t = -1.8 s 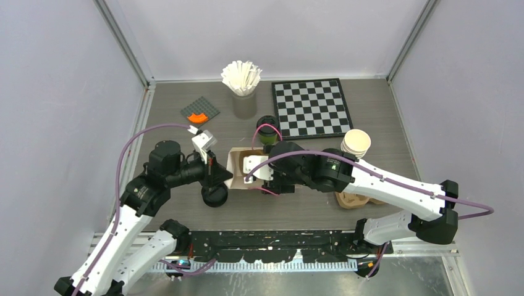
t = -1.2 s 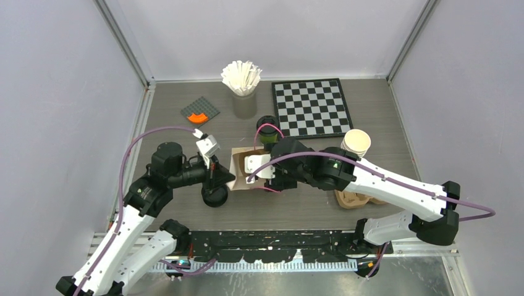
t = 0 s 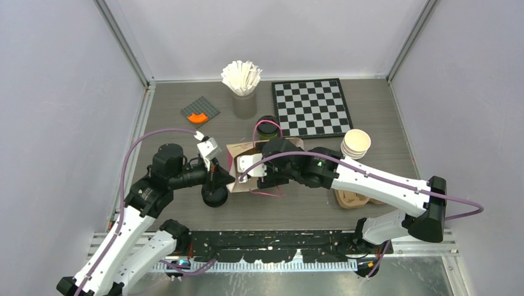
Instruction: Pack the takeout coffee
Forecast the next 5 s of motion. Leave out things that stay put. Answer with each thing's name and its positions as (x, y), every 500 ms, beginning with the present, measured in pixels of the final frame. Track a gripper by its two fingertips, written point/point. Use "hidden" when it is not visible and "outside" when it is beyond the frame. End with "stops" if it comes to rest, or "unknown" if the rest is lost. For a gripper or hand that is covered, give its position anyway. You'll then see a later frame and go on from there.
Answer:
robot's right gripper: (273, 170)/(272, 146) (282, 167)/(280, 143) (282, 169)/(279, 146) (274, 174)/(271, 149) (272, 179)/(267, 157) (270, 177)/(265, 155) (277, 171)/(272, 148) (282, 168)/(279, 146) (279, 169)/(276, 147) (274, 172)/(271, 149) (271, 177)/(266, 155)

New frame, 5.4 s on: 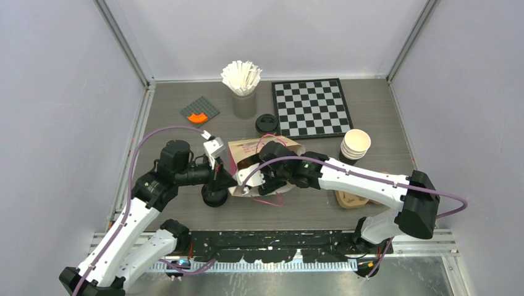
robot's right gripper: (270, 175)/(264, 154) (273, 174)/(267, 152) (278, 186)/(272, 163) (272, 186)/(268, 163) (270, 185)/(267, 162) (276, 183)/(273, 161) (275, 181)/(271, 160) (276, 179)/(271, 158) (281, 178)/(276, 156) (286, 177)/(282, 156) (288, 174)/(284, 153)

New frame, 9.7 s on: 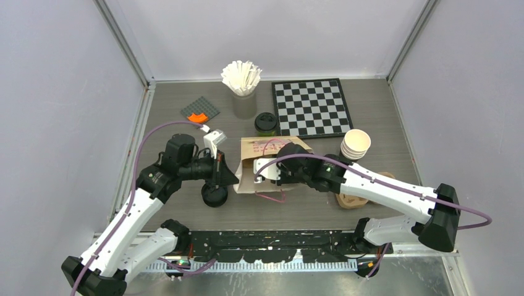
paper bag with pink handles: (273, 164) (272, 163) (269, 161) (269, 160) (268, 161) (267, 161) (266, 161) stops
robot's left gripper: (238, 180)/(239, 180) (239, 179)/(239, 180) (240, 179)/(240, 179) (240, 179)/(240, 179) (240, 174)/(241, 174) (240, 171)/(241, 171) (239, 165)/(240, 165) (235, 165)/(236, 165) (222, 162)/(233, 159) (205, 150)/(228, 147) (198, 147)/(222, 146)
robot's right gripper: (286, 171)/(286, 163) (278, 163)/(278, 157) (277, 160)/(278, 156) (278, 164)/(279, 154) (289, 167)/(291, 153) (285, 166)/(292, 146) (283, 153)/(297, 133) (283, 104)/(311, 91) (299, 88)/(326, 87) (310, 122)/(333, 123) (301, 124)/(322, 124)

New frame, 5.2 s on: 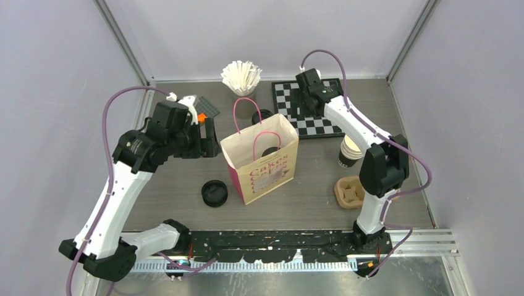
paper bag with pink handles: (261, 160) (263, 161) (264, 162) (266, 164) (268, 168) (269, 171) (277, 171) (286, 170) (286, 170) (284, 170) (276, 184)
coffee cup with black lid: (273, 160) (273, 161) (274, 162) (276, 164) (279, 168) (281, 176) (290, 176) (298, 176) (298, 176) (296, 176) (287, 189)
robot's left gripper: (197, 150)/(220, 149) (183, 152)/(207, 148) (206, 153)/(224, 146) (216, 163)/(232, 155) (218, 162)/(230, 157) (230, 157)/(231, 156) (249, 155)/(250, 155) (240, 152)/(250, 150) (244, 152)/(254, 151) (252, 157)/(253, 156) (246, 168)/(246, 168)
robot's right gripper: (297, 115)/(318, 113) (280, 106)/(298, 100) (276, 129)/(294, 123) (271, 136)/(289, 130) (271, 140)/(290, 136) (292, 133)/(313, 131) (309, 111)/(334, 111) (305, 105)/(329, 106) (299, 115)/(322, 113) (279, 104)/(299, 99) (264, 110)/(282, 101)

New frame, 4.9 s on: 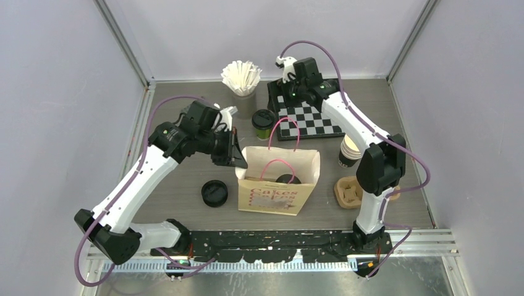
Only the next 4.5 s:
paper bag with pink handles: (277, 181) (273, 196) (273, 196) (273, 196) (273, 196) (273, 196) (270, 194) (268, 188) (269, 173) (271, 161)
green cup with black lid: (263, 124) (263, 124) (263, 124) (263, 124) (263, 124) (264, 123) (273, 114) (288, 108) (313, 106) (323, 105)
coffee cup with black lid: (287, 186) (287, 203) (288, 204) (288, 204) (287, 204) (286, 204) (284, 202) (282, 197) (282, 181) (282, 167)
brown cardboard cup carrier: (273, 191) (272, 205) (273, 205) (272, 205) (271, 205) (270, 205) (268, 204) (267, 200) (267, 185) (269, 173)
robot's left gripper: (247, 166)/(247, 166) (243, 178)/(243, 178) (243, 177)/(244, 177) (244, 176)/(244, 177) (243, 176)/(244, 177) (243, 177)/(243, 177) (240, 175)/(240, 175) (234, 169)/(235, 169) (239, 155)/(239, 155) (232, 147)/(232, 147)
robot's right gripper: (268, 108)/(286, 100) (256, 123)/(273, 110) (254, 123)/(270, 109) (255, 122)/(271, 108) (254, 123)/(270, 109) (255, 125)/(270, 111) (261, 121)/(277, 108) (283, 106)/(303, 95) (306, 107)/(329, 97) (316, 115)/(340, 106)

